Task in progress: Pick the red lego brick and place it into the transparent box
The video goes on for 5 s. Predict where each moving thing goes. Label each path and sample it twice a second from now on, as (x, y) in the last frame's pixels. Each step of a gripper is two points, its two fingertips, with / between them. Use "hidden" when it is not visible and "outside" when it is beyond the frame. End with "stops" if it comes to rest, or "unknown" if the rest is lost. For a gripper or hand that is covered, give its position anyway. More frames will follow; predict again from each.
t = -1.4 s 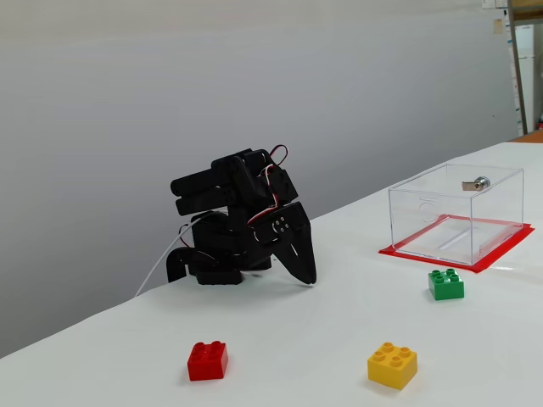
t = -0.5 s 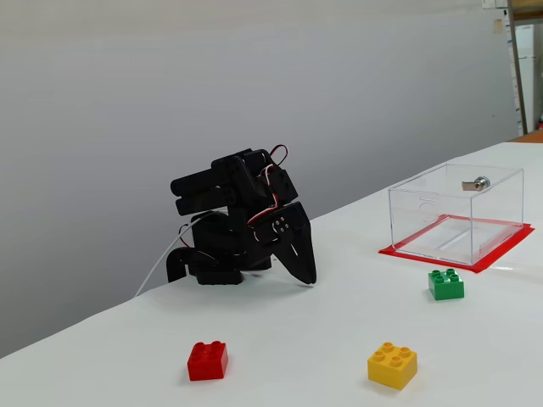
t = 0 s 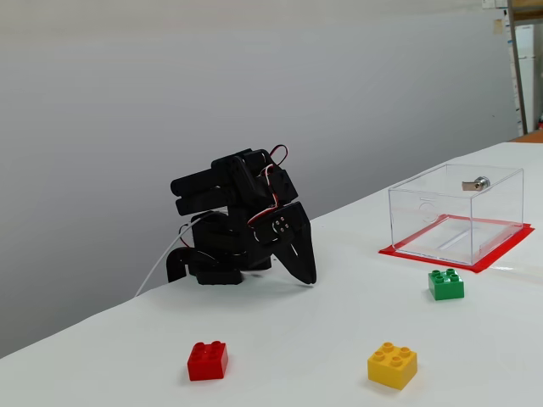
gripper: (303, 288)/(303, 288) (303, 288)/(303, 288) (303, 288)/(303, 288) (317, 269)/(317, 269) (299, 249)/(299, 249) (242, 276)/(242, 276) (220, 297)/(220, 297) (217, 323)/(183, 328) (220, 342)/(165, 349) (222, 364)/(167, 370) (223, 376)/(168, 382)

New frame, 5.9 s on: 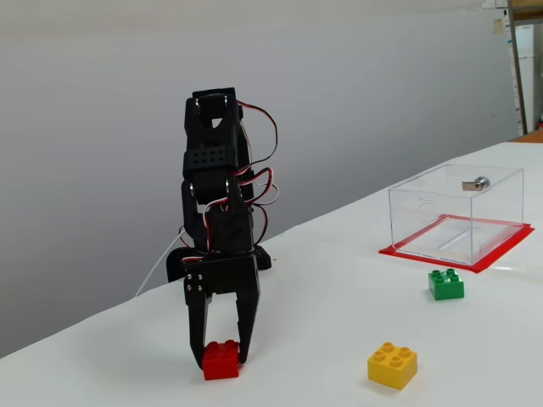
red lego brick: (221, 360) (226, 313) (232, 266) (272, 214) (362, 154) (403, 128) (421, 132) (432, 151) (452, 147) (456, 173) (475, 226)
gripper: (223, 378)/(197, 381) (217, 367)/(191, 370) (216, 316)/(188, 320) (260, 240)/(231, 247) (360, 185)/(338, 194) (415, 141)/(408, 147) (409, 150)/(412, 154) (417, 169)/(423, 172) (434, 168)/(441, 171) (434, 169)/(442, 173) (433, 168)/(448, 175)

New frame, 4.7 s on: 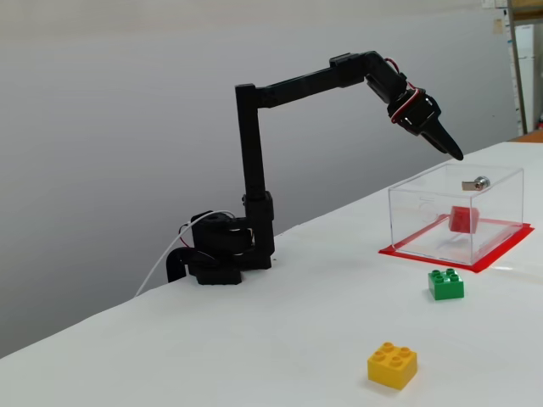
red lego brick: (464, 220) (483, 231) stops
gripper: (433, 168)/(448, 175) (433, 168)/(448, 175) (433, 167)/(434, 168) (443, 150)/(443, 150) (431, 103)/(431, 103) (372, 82)/(372, 82) (315, 113)/(315, 113) (308, 173)/(308, 173) (323, 231)/(323, 231) (327, 275)/(327, 275) (313, 288)/(313, 288)

